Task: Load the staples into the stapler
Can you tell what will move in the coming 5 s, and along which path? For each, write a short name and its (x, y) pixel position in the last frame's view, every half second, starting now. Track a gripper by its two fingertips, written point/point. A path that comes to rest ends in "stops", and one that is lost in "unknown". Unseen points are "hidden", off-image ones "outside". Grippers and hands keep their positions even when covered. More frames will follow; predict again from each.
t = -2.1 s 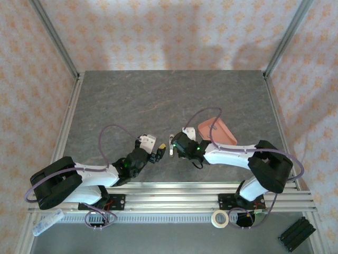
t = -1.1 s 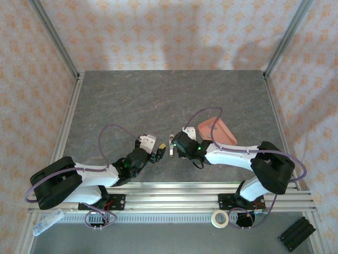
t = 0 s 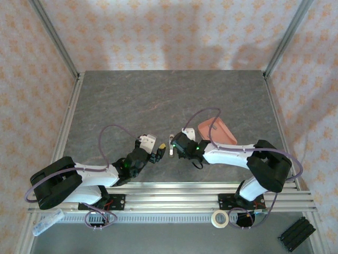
pink tray: (218, 136) (218, 136) (218, 136) (218, 136) (218, 136) (218, 136) (219, 136) (221, 135) (221, 135) (222, 135) (224, 135)
robot's left gripper: (149, 137)/(163, 144) (149, 137)/(163, 144) (149, 137)/(163, 144) (150, 135)/(164, 142) (152, 134)/(166, 141) stops
robot's right gripper: (184, 148)/(186, 147) (184, 148)/(186, 148) (182, 146)/(188, 146) (201, 130)/(207, 131) (216, 138)/(223, 137) (215, 143)/(222, 140) (217, 142)/(220, 141) (218, 139)/(220, 138) (219, 138)/(224, 136) (219, 141)/(224, 139) (223, 138)/(226, 137)

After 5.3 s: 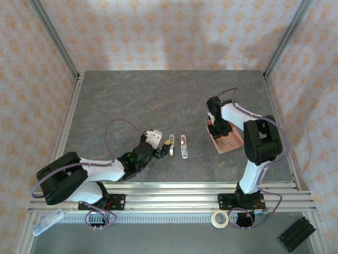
pink tray: (224, 135) (217, 137) stops
robot's left gripper: (154, 133)/(168, 140) (154, 133)/(168, 140) (154, 133)/(168, 140) (154, 133)/(168, 140) (154, 133)/(168, 140) (154, 133)/(168, 140) (154, 133)/(168, 140) (154, 132)/(168, 140) (154, 132)/(168, 140) (154, 132)/(168, 140) (146, 133)/(162, 138)
robot's right gripper: (218, 138)/(221, 137) (210, 131)/(216, 131) (208, 131)/(215, 130) (208, 133)/(213, 132) (208, 134)/(212, 133) (210, 133)/(212, 132) (212, 130)/(217, 129) (210, 135)/(215, 133) (210, 135)/(213, 134) (211, 134)/(213, 133) (212, 124)/(214, 124)

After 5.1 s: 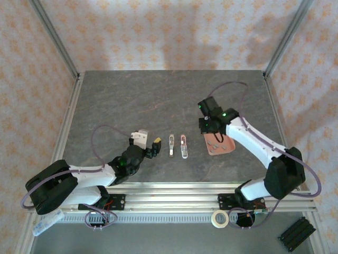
robot's left gripper: (143, 134)/(158, 138) (134, 137)/(150, 140) (132, 139)/(148, 142) (130, 140)/(146, 143) stops
robot's right gripper: (206, 126)/(209, 126) (180, 143)/(182, 143) (169, 146)/(171, 146) stops

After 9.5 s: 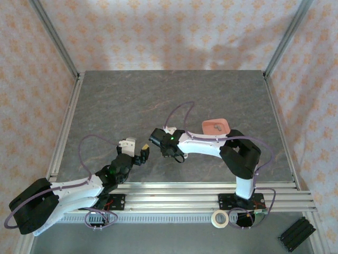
robot's left gripper: (130, 141)/(146, 145) (132, 139)/(148, 143) (146, 126)/(160, 130) (162, 120)/(174, 124) (171, 128)/(179, 134) (173, 136)/(178, 142) (172, 145)/(177, 153) (174, 146)/(178, 152) (174, 150)/(178, 156) (179, 125)/(187, 132) (187, 134)/(192, 141)
robot's right gripper: (170, 150)/(174, 149) (169, 145)/(174, 145) (183, 139)/(190, 140) (194, 138)/(202, 141) (193, 140)/(202, 142) (193, 141)/(201, 143) (192, 141)/(200, 143) (191, 141)/(199, 143) (191, 142)/(199, 143) (195, 139)/(203, 141) (197, 140)/(205, 142)

